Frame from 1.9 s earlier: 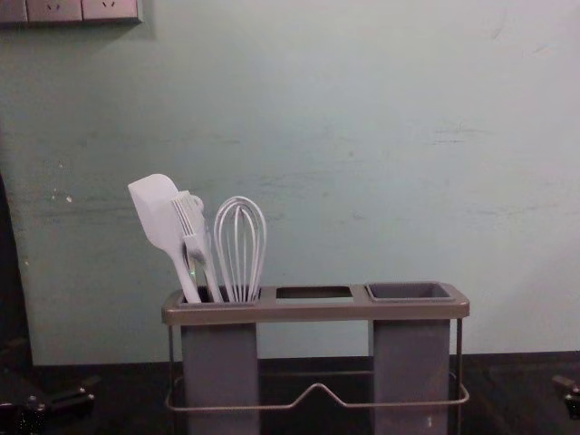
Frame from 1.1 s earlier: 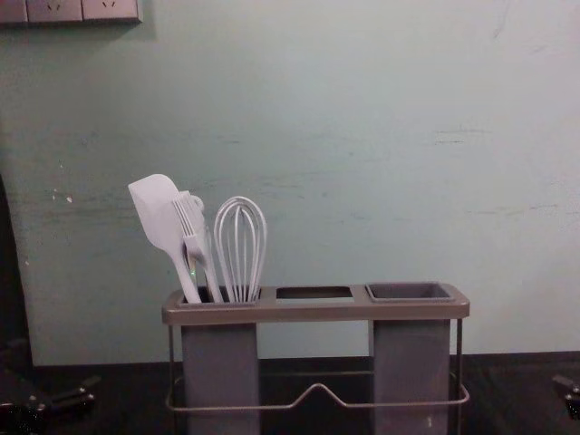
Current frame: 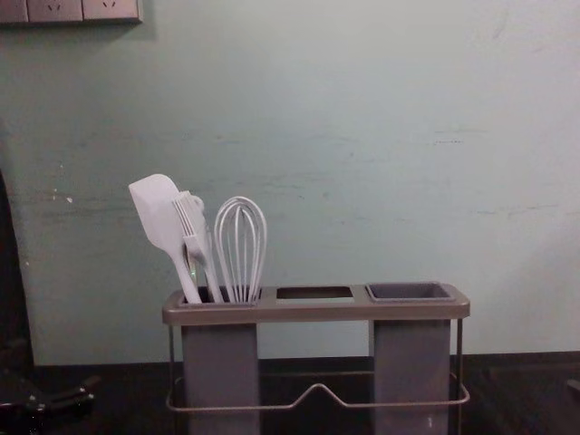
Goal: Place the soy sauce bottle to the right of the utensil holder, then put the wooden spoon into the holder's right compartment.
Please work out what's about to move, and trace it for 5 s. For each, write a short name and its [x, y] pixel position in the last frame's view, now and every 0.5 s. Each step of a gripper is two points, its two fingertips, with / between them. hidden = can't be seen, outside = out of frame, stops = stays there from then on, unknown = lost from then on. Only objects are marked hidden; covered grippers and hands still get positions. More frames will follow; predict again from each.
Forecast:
soy sauce bottle with red cap: hidden hidden hidden hidden hidden hidden hidden [558, 376] [542, 372] [515, 366] [511, 367]
right gripper: [570, 384]/[578, 357] outside outside outside [571, 371]/[578, 349] outside outside [532, 310]/[571, 302] [515, 307]/[555, 299] [487, 301]/[527, 294] [498, 275]/[551, 264]

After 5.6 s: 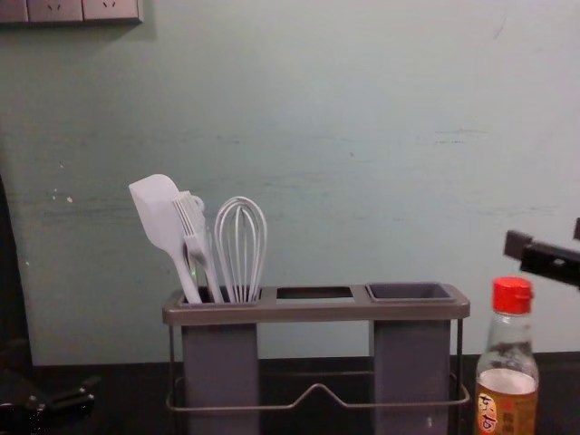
right gripper: [511, 244]/[578, 229] [526, 269]/[578, 258] outside outside outside outside outside outside outside outside outside

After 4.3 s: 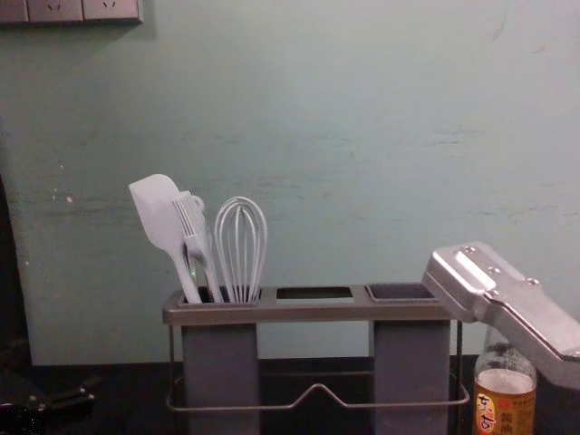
wooden spoon: hidden hidden hidden hidden hidden [555, 322] [572, 267] [576, 254] [534, 231] [401, 188] [368, 121]
right gripper: outside outside outside outside outside [477, 280]/[556, 238] [506, 228]/[575, 191] [511, 215]/[578, 179] [450, 158]/[536, 130] [326, 106]/[401, 87] [303, 42]/[376, 25]

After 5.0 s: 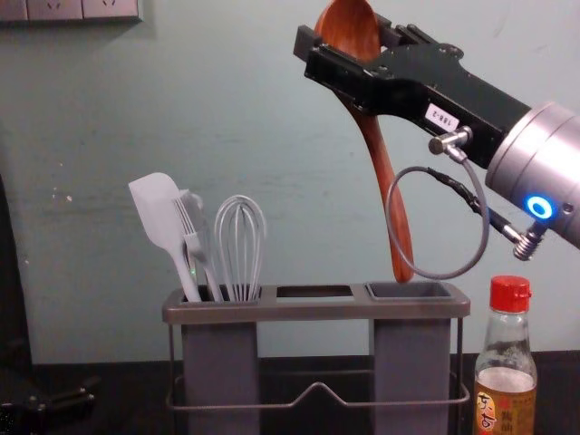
wooden spoon: [368, 121] [384, 154] [401, 186] [400, 221] [394, 256] [388, 292] [387, 299] stops
right gripper: [303, 42]/[376, 25] [327, 71]/[399, 57] [352, 99]/[422, 89] [359, 103]/[431, 94] [361, 101]/[437, 94] [363, 98]/[442, 93] [425, 156]/[489, 149] [503, 230]/[546, 220] [550, 285]/[578, 274] [552, 314]/[578, 301] [553, 330]/[578, 315]

